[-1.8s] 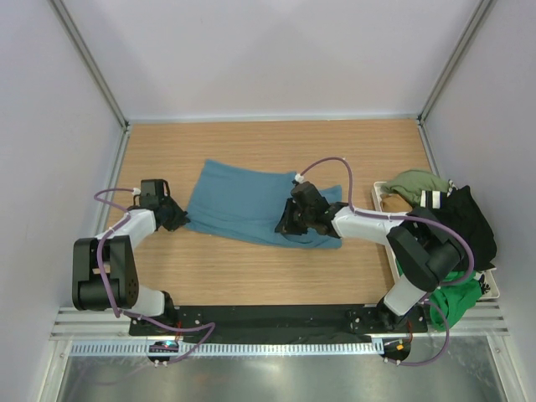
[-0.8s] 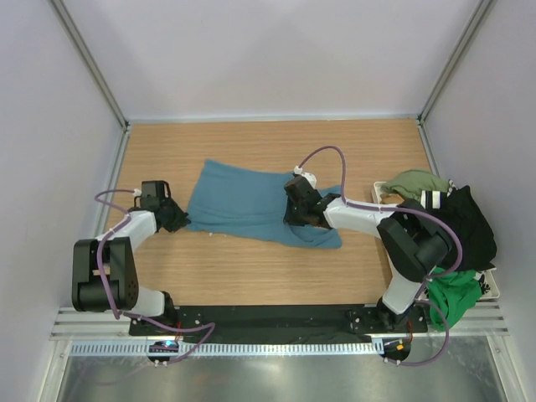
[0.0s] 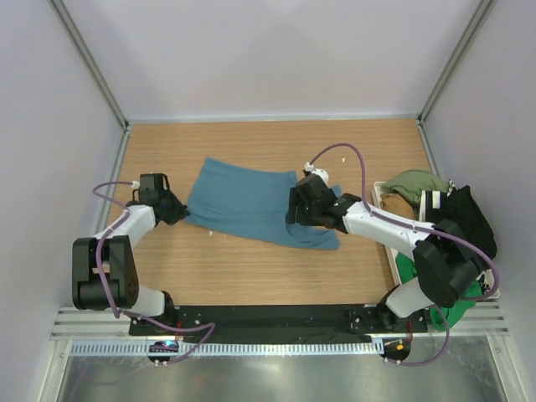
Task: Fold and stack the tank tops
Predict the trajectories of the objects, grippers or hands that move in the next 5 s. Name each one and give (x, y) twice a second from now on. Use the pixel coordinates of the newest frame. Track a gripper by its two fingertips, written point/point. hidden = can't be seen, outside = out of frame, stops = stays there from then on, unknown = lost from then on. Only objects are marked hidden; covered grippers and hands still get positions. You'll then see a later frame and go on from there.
blue tank top: (257, 206) (257, 206) (257, 206) (263, 209) (269, 219) stops
robot's left gripper: (187, 214)/(188, 213) (187, 214)/(187, 214) (187, 214)/(187, 214) (191, 217)/(191, 216) (201, 242)/(204, 240) (186, 240)/(204, 228) (191, 206)/(210, 193) (207, 185)/(219, 177) (212, 180)/(217, 177) (213, 179)/(213, 179) (208, 174)/(208, 174)
robot's right gripper: (288, 218)/(305, 220) (278, 241)/(290, 239) (276, 242)/(287, 239) (288, 241)/(288, 241) (310, 261)/(316, 259) (304, 248)/(318, 245) (305, 204)/(317, 205) (294, 185)/(307, 187) (293, 185)/(301, 186) (295, 181)/(295, 181) (299, 187)/(299, 187)

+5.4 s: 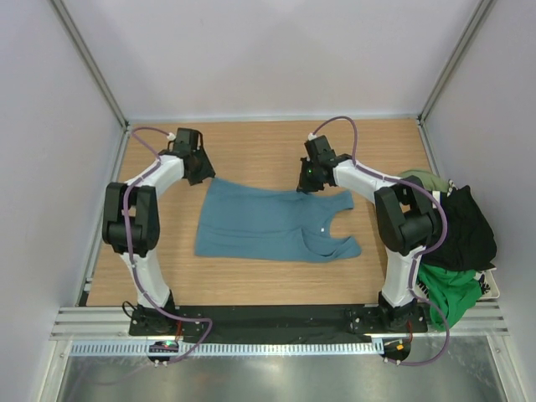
blue tank top: (271, 224) (271, 224) (271, 224) (271, 224) (271, 226) (273, 229) (274, 231) stops
robot's left gripper: (203, 181)/(213, 176) (209, 181)/(218, 177) (217, 180)/(217, 180) (212, 179)/(212, 178) (210, 184)/(211, 184) (207, 189)/(207, 189) (204, 200)/(204, 200) (204, 213)/(204, 213) (195, 223)/(207, 216) (192, 214)/(209, 204) (200, 216)/(215, 208)
robot's right gripper: (299, 190)/(299, 190) (299, 189)/(299, 189) (299, 188)/(299, 188) (297, 192)/(298, 192) (299, 194)/(300, 194) (298, 206)/(298, 206) (299, 216)/(299, 216) (298, 225)/(298, 225) (297, 228)/(311, 228) (301, 204)/(319, 205) (321, 192)/(340, 195)

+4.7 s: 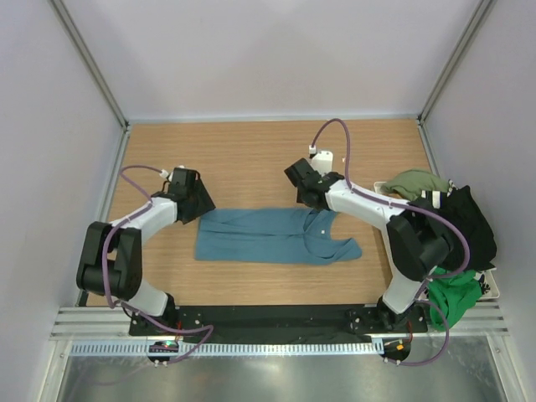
blue tank top: (276, 234) (276, 234) (276, 234) (272, 233) (268, 231) (265, 230) (263, 230) (263, 231) (265, 229) (271, 219) (276, 216)
robot's left gripper: (196, 216)/(212, 207) (202, 214)/(215, 207) (206, 213)/(210, 211) (205, 210)/(206, 210) (199, 210)/(200, 210) (194, 212)/(195, 212) (192, 215)/(192, 215) (192, 215)/(193, 215) (192, 216)/(192, 216) (197, 228)/(197, 227) (209, 240)/(210, 240)
robot's right gripper: (310, 196)/(328, 198) (326, 191)/(344, 194) (341, 199)/(341, 199) (349, 204)/(349, 204) (352, 212)/(359, 217) (351, 214)/(356, 218) (335, 200)/(339, 202) (332, 209)/(332, 209) (341, 209)/(341, 209) (332, 173)/(332, 173) (322, 156)/(328, 161)

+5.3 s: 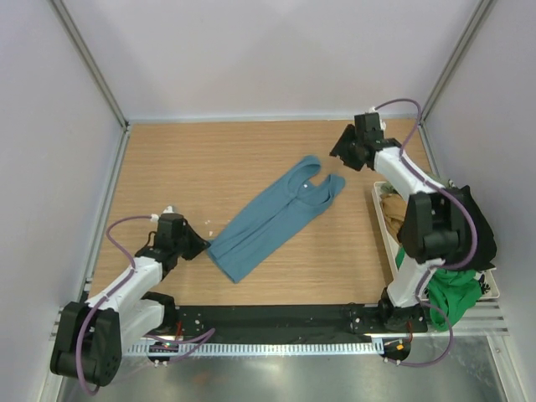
blue tank top: (275, 219) (275, 219) (275, 219) (275, 219) (271, 214) (273, 206) (272, 209) (272, 209) (272, 210) (275, 214) (276, 217)
robot's left gripper: (208, 244)/(208, 244) (209, 244)/(210, 244) (210, 245)/(210, 244) (210, 244)/(210, 244) (218, 248)/(218, 248) (235, 263)/(235, 263) (241, 269)/(253, 263) (236, 267)/(249, 261) (238, 270)/(249, 265) (241, 275)/(250, 271) (248, 279)/(250, 278)
robot's right gripper: (331, 155)/(344, 164) (320, 215)/(335, 223) (315, 220)/(329, 228) (309, 217)/(321, 225) (309, 199)/(309, 199) (300, 178)/(300, 179) (291, 177)/(300, 181) (294, 227)/(306, 229) (294, 264)/(299, 264) (305, 276)/(305, 276) (305, 276)/(305, 276)

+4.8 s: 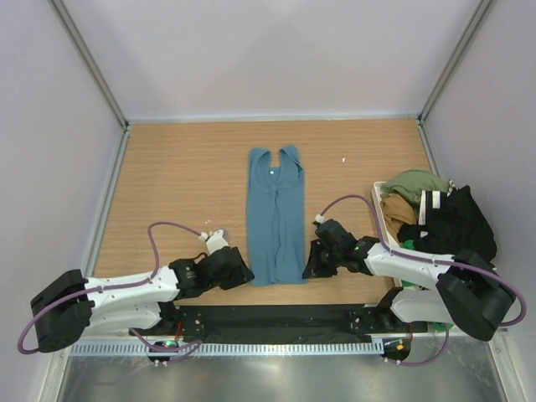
blue tank top: (276, 217) (277, 219) (277, 222) (277, 222) (277, 225) (277, 224) (277, 213) (276, 201) (276, 196) stops
robot's left gripper: (244, 278)/(252, 274) (250, 282)/(250, 282) (242, 284)/(255, 279) (250, 280)/(265, 278) (257, 287)/(259, 287) (257, 289)/(257, 289) (252, 264)/(252, 264) (256, 215)/(256, 215) (249, 203)/(249, 202) (249, 192)/(249, 191) (235, 190)/(251, 183)
robot's right gripper: (305, 276)/(305, 276) (305, 276)/(305, 276) (308, 279)/(312, 279) (308, 279)/(313, 280) (310, 280)/(313, 281) (310, 281)/(310, 281) (302, 251)/(302, 251) (302, 206)/(302, 206) (301, 191)/(301, 191) (301, 180)/(301, 180) (301, 179)/(319, 183)

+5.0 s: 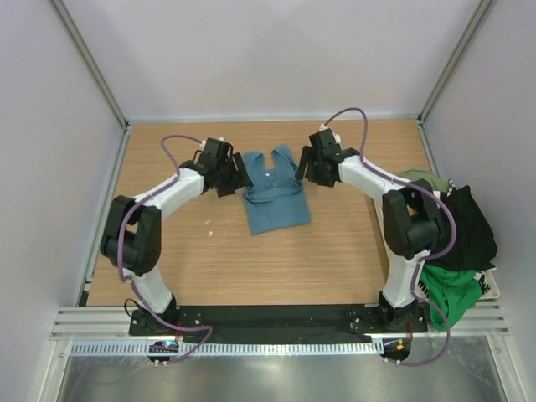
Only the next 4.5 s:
blue tank top: (276, 192) (276, 192) (275, 191) (275, 191) (275, 191) (275, 194) (269, 207) (265, 214) stops
robot's left gripper: (236, 192)/(253, 184) (242, 211)/(253, 207) (246, 238)/(260, 234) (250, 234)/(261, 233) (256, 232)/(256, 232) (248, 230)/(248, 230) (240, 253)/(241, 253) (236, 256)/(236, 256) stops
robot's right gripper: (298, 178)/(317, 183) (301, 196)/(307, 197) (302, 223)/(314, 224) (306, 224)/(308, 224) (307, 224)/(307, 224) (315, 222)/(315, 222) (308, 244)/(313, 243) (286, 235)/(293, 234) (253, 229)/(256, 229) (253, 226)/(256, 227)

